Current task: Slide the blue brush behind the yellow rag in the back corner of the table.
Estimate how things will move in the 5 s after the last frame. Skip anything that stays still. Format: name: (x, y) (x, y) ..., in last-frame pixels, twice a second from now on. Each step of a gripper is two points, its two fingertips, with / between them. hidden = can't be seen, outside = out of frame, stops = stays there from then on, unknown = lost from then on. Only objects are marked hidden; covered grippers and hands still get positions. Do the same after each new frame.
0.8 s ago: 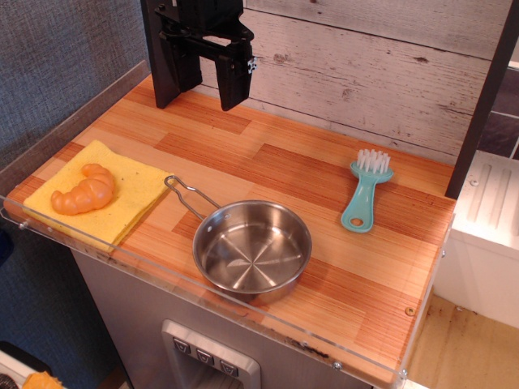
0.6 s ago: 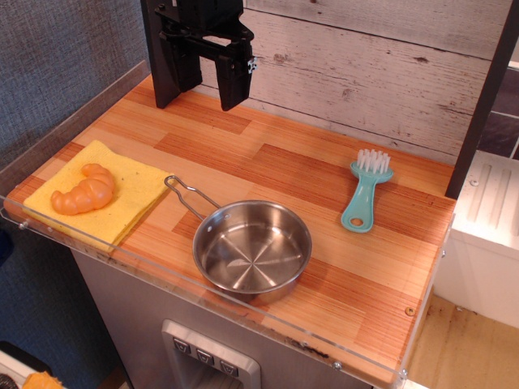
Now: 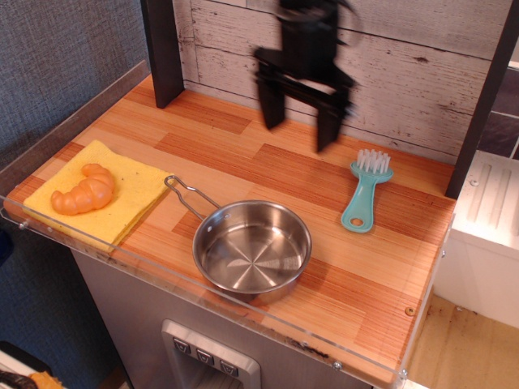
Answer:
blue brush with white bristles: (367, 189) (366, 189) (365, 188) (364, 188) (352, 184) (338, 147) (255, 65) (221, 89) (187, 113) (173, 122) (175, 123)
black robot gripper: (272, 129)/(323, 152) (334, 169)/(391, 191) (328, 184)/(384, 203) (322, 199)/(376, 216) (328, 201)/(358, 212) (315, 162)/(345, 171) (232, 76)/(260, 84) (199, 100)/(225, 109) (166, 125)/(190, 134) (149, 134)/(177, 144) (151, 121)/(185, 133)

